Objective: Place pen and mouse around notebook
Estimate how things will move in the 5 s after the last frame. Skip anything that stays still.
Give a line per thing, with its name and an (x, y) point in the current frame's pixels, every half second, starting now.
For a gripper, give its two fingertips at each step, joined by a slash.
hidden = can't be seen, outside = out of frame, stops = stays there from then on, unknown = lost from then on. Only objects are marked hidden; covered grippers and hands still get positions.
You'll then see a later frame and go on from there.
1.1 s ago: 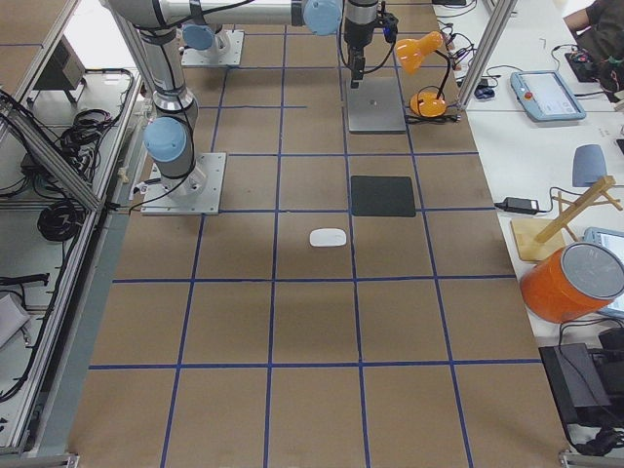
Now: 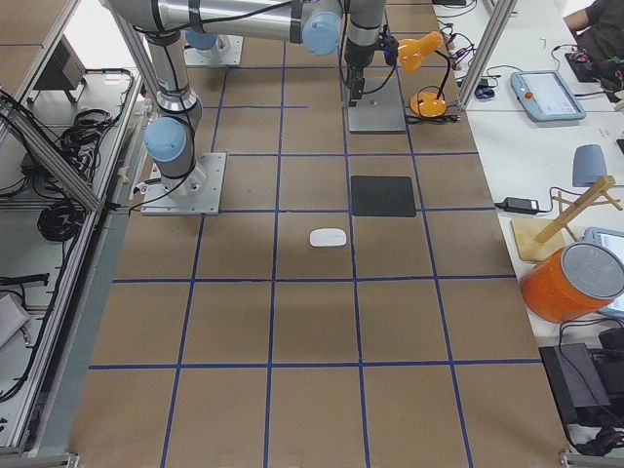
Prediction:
white computer mouse: (328, 237) (328, 237) (328, 237) (328, 237) (334, 231) (343, 223) (352, 214) (368, 204) (387, 194) stops
pink pen: hidden hidden (311, 17) (311, 17) (312, 17) (314, 18) (315, 18) (320, 35) (326, 57) (320, 80) (313, 104)
right gripper: (353, 106)/(353, 101) (348, 171)/(348, 163) (343, 235)/(343, 225) (335, 247)/(335, 233) (338, 242)/(338, 227) (346, 233)/(346, 219) (354, 225)/(354, 211) (370, 215)/(370, 200) (389, 203)/(389, 189) (384, 180)/(385, 168) (375, 155)/(377, 146)
left gripper: outside outside (322, 19)/(322, 12) (320, 22)/(320, 14) (322, 22)/(321, 15) (324, 21)/(323, 15) (326, 20)/(325, 15) (331, 34)/(328, 29) (336, 52)/(332, 48) (329, 74)/(323, 71) (320, 96)/(312, 95)

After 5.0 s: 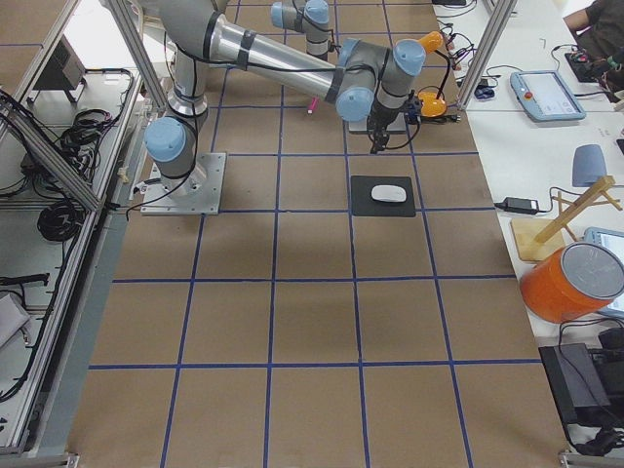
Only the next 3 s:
right gripper: (374, 154)/(376, 145) (357, 121)/(357, 114) (353, 105)/(353, 99) (354, 99)/(354, 94) (354, 94)/(354, 89) (354, 90)/(354, 85) (354, 85)/(355, 80)

